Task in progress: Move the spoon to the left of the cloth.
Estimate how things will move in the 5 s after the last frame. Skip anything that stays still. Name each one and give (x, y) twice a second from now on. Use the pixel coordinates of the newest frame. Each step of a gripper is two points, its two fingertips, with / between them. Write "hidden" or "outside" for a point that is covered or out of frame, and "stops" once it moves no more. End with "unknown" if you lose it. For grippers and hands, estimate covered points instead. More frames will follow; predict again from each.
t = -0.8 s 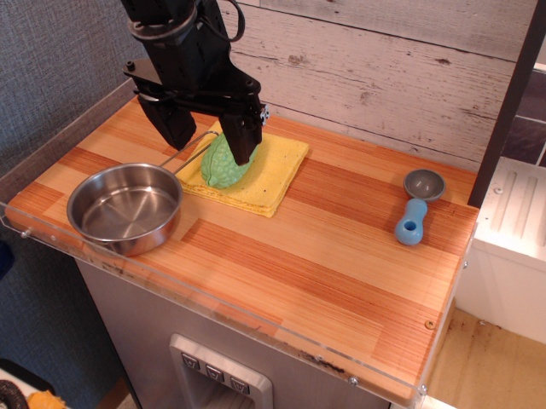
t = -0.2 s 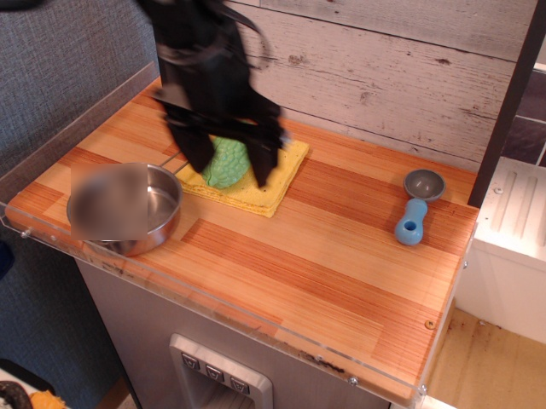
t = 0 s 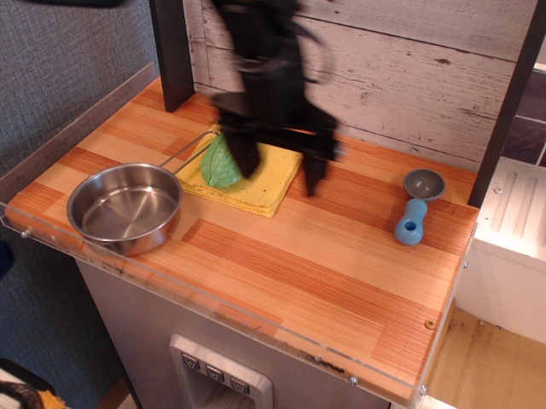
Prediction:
gray spoon with blue handle: (419, 205) (419, 205) (418, 205) (402, 198) (358, 172) (315, 147) (201, 122) (84, 104) (54, 111) (73, 124) (99, 141)
black robot gripper: (247, 176)/(311, 194) (345, 189)/(407, 216) (370, 199)/(428, 228) (367, 197)/(408, 217) (331, 176)/(365, 189) (296, 155)/(322, 161) (184, 131)/(208, 136) (68, 113)/(90, 119) (37, 121)/(57, 127) (56, 132)/(77, 139) (83, 147)/(105, 153)

